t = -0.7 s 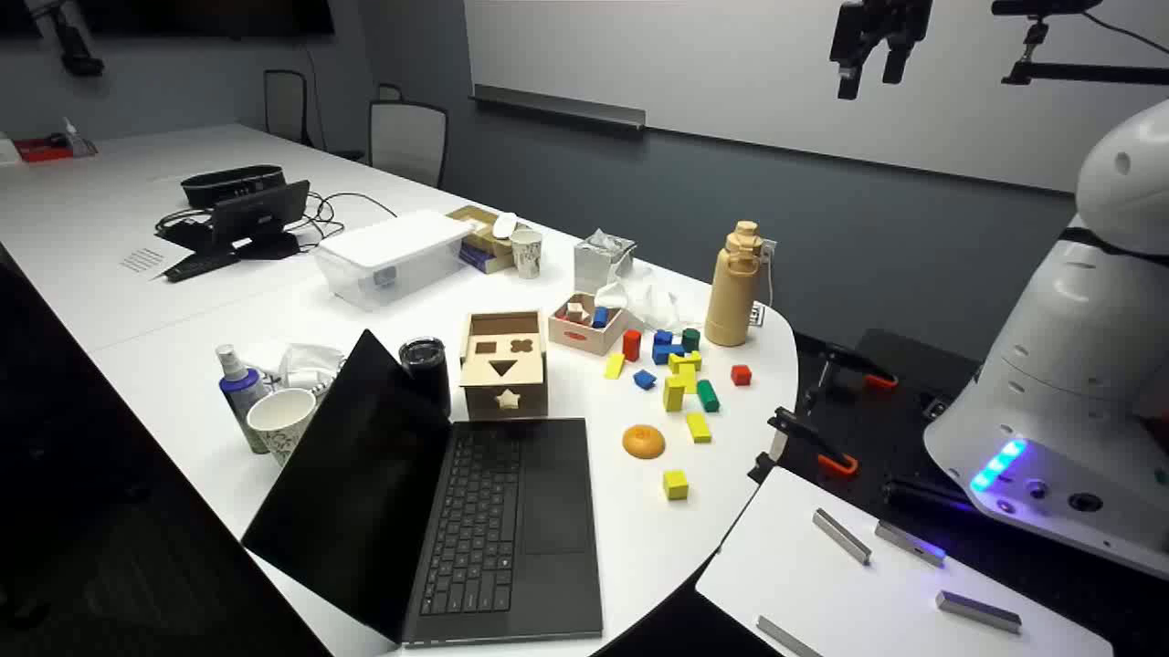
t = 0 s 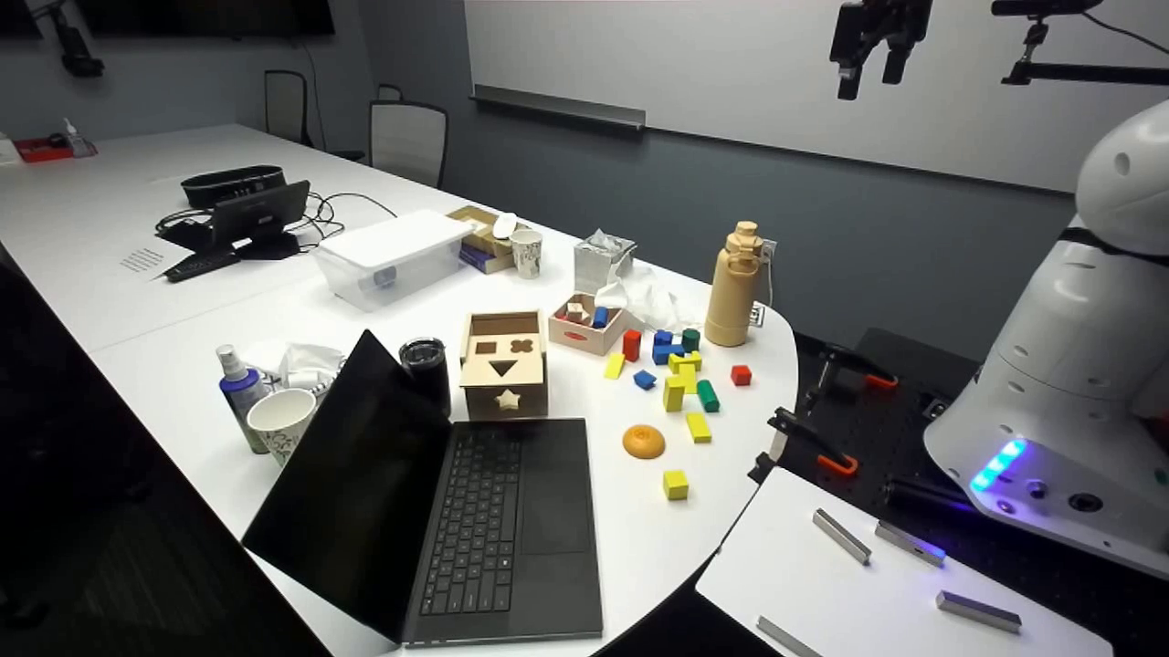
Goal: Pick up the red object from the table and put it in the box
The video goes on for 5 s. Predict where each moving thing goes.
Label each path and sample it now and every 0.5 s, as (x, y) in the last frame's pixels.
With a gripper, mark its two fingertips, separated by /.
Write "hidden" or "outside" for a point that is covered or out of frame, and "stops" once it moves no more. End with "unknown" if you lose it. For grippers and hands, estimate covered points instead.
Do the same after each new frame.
red rectangular block: (632, 345) (632, 345) (632, 345) (632, 345) (632, 345) (632, 345) (632, 345) (632, 345) (629, 341) (623, 333) (616, 326)
gripper: (884, 84)/(845, 98) (848, 102)/(813, 118) (738, 193)/(714, 213) (694, 263)/(672, 286) (672, 295)/(651, 320) (653, 318)/(630, 340) (645, 319)/(623, 341) (643, 326)/(623, 346) (632, 333)/(618, 347) (641, 341)/(634, 348) (622, 325)/(616, 332)

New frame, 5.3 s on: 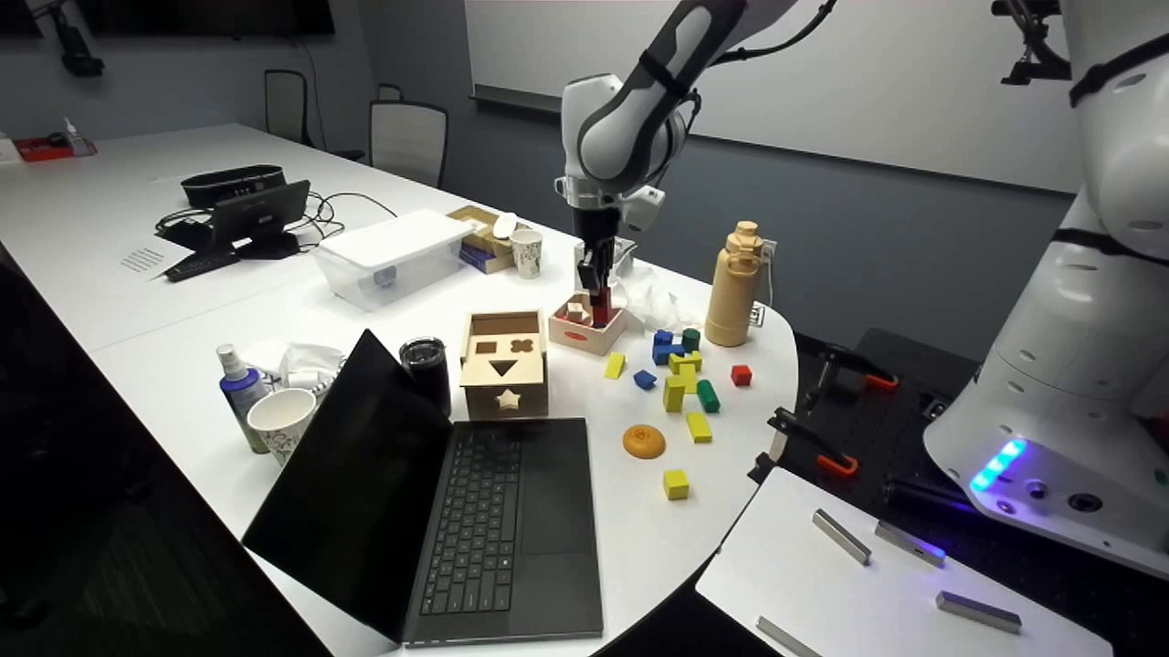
red rectangular block: (601, 307) (559, 298) (537, 308) (516, 317) (495, 326) (481, 333) (482, 334) (483, 336) (486, 337) stops
gripper: (601, 297)/(597, 305) (556, 289)/(555, 298) (533, 298)/(534, 309) (508, 310)/(510, 321) (482, 317)/(484, 329) (470, 320)/(473, 332) (471, 319)/(474, 330) (475, 323)/(478, 334) (480, 324)/(483, 335) stops

